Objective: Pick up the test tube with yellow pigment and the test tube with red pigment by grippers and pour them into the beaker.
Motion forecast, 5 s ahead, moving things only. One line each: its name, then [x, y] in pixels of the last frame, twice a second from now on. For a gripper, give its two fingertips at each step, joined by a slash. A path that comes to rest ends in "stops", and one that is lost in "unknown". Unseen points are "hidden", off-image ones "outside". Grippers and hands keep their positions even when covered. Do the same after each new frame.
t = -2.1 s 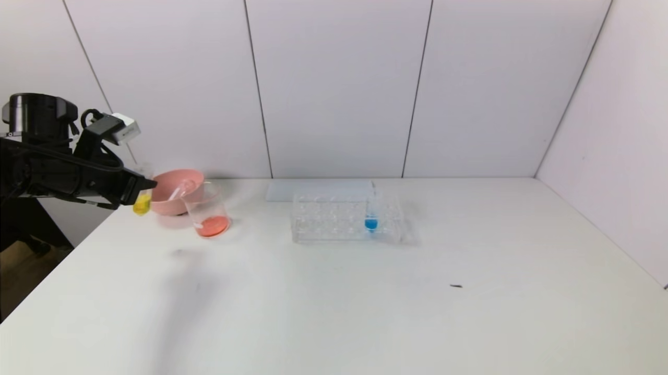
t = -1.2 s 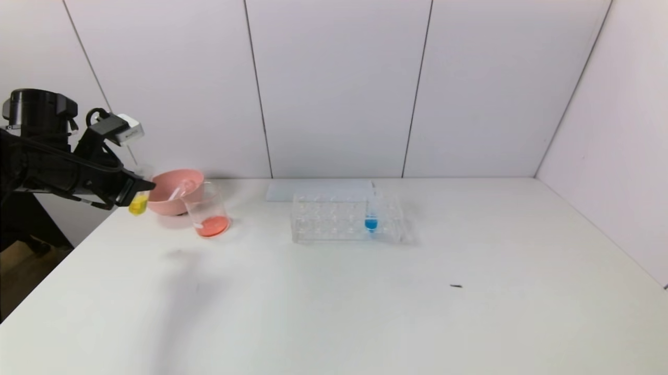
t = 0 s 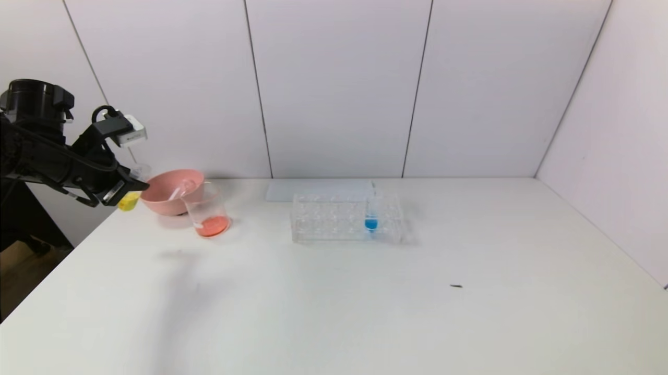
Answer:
test tube with yellow pigment: [134, 187] [136, 187] [139, 186] [146, 184] stops
robot's left gripper: [137, 178]/[144, 185] [140, 177]/[146, 184] [144, 178]/[150, 185] [153, 176]/[157, 184] [156, 176]/[160, 184] [156, 178]/[159, 186] [159, 175]/[162, 184] [155, 178]/[157, 187] [153, 177]/[154, 186] [154, 178]/[154, 187] [159, 180]/[160, 189]

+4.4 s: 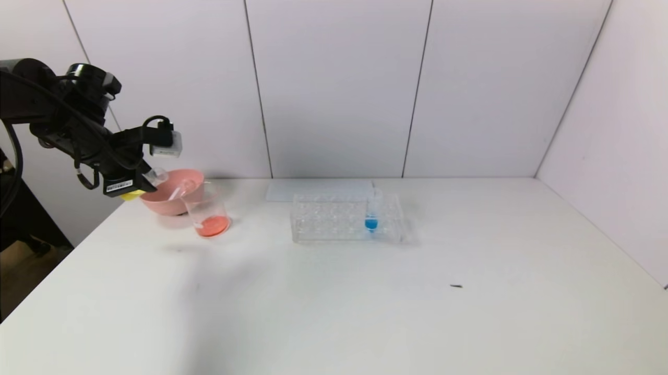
test tube with yellow pigment: [145, 184] [148, 185] [152, 185] [155, 185] [155, 185] stops
robot's left gripper: [153, 178]/[153, 187] [159, 179]/[159, 189] [164, 180]/[164, 190] stops

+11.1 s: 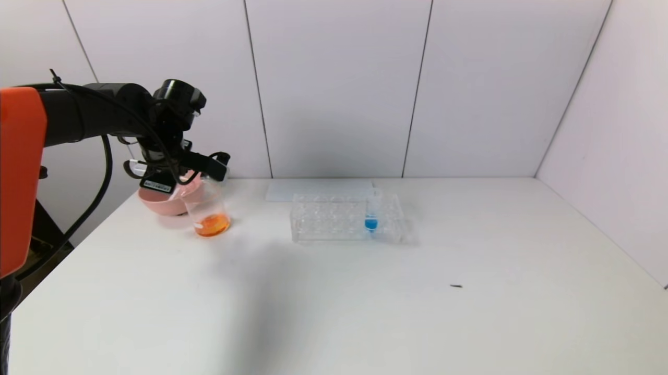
test tube with yellow pigment: [162, 176] [161, 176] [160, 175] [160, 172] [160, 169] [162, 166] [168, 159] [171, 154] stops
robot's left gripper: [173, 172]/[169, 181] [170, 171]/[166, 180] [169, 170]/[165, 180] [166, 165]/[164, 175] [168, 162]/[170, 171] [172, 157]/[177, 166] [173, 153]/[181, 159] [168, 150]/[178, 153] [167, 142]/[177, 144] [166, 144]/[176, 144] [166, 136]/[176, 135]

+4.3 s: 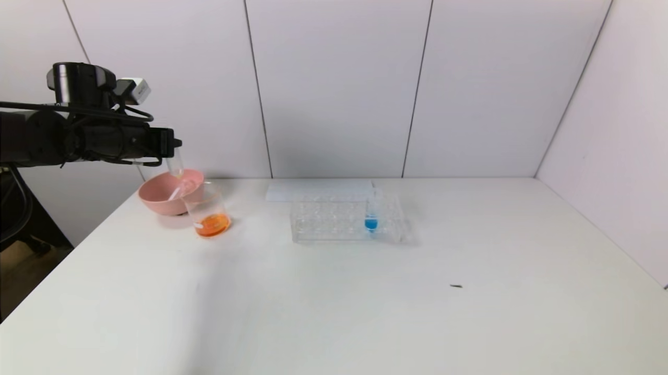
test tube with yellow pigment: [172, 151] [172, 149] [172, 152] [171, 156] [168, 169] [167, 176] [168, 179] [173, 181] stops
robot's left gripper: [166, 143]/[176, 143] [165, 141]/[175, 141] [163, 140]/[172, 139] [162, 145]/[172, 144] [163, 158]/[172, 157] [161, 167]/[170, 166] [160, 169]/[170, 168] [149, 172]/[181, 168] [145, 167]/[182, 163] [147, 155]/[187, 152] [128, 144]/[174, 142]

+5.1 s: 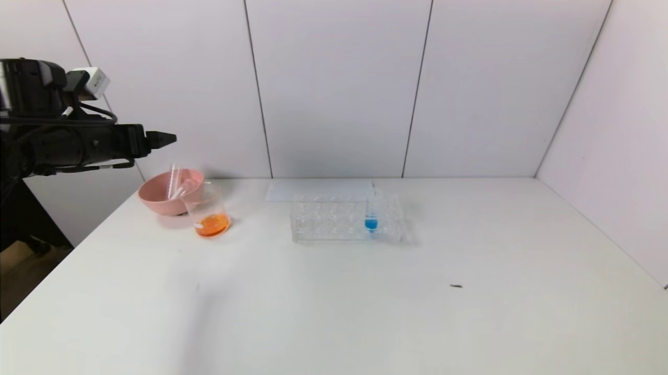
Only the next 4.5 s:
robot's left gripper: [123, 141]/[171, 139] [98, 145]/[154, 147] [65, 150]/[129, 157] outside/[75, 188] outside outside outside outside outside outside

